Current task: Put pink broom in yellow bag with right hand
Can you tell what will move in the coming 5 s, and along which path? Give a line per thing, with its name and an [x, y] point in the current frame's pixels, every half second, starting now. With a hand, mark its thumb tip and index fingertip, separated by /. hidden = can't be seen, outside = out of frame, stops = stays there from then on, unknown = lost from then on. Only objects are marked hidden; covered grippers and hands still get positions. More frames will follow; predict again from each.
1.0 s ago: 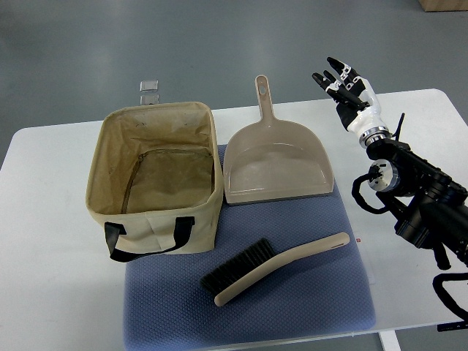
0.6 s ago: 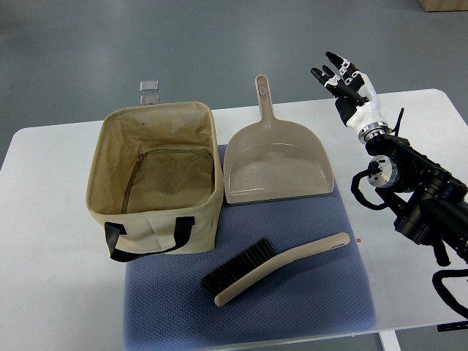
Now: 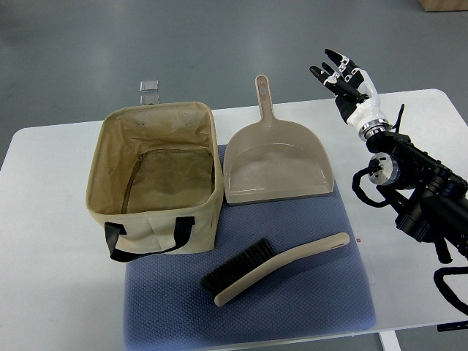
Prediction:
pinkish-beige hand broom with black bristles: [269, 267] [269, 267] [269, 267] [269, 267] [269, 267] [269, 267] [269, 267] [269, 267] [268, 266] [269, 265] [285, 235]
black and white robot hand: [311, 69]/[325, 50] [304, 62]/[319, 41] [287, 69]/[295, 40] [292, 113]/[281, 82] [306, 178]/[279, 152] [320, 227]/[289, 206] [322, 253]/[292, 232] [319, 258]/[291, 239] [313, 252]/[292, 240] [311, 245]/[295, 237] [329, 216]/[313, 208]

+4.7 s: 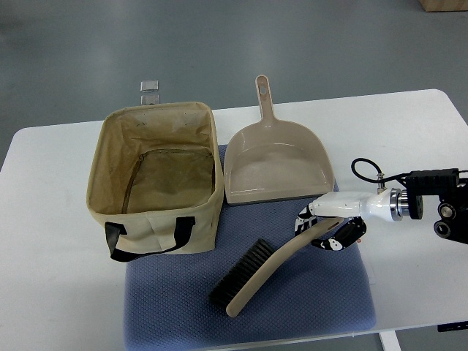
pinkish-beige hand broom with black bristles: [271, 265] [292, 220] [314, 176] [352, 93] [266, 107] [191, 129] [166, 151] [166, 163] stops
black and white robot hand: [312, 243]/[297, 235] [337, 202]/[322, 194] [362, 162]/[347, 153] [406, 85]/[393, 72] [317, 92]/[303, 81] [238, 107]/[224, 98] [215, 125]/[196, 111] [230, 114]/[212, 87] [264, 73]/[266, 43] [299, 62]/[313, 40] [307, 67]/[322, 48]

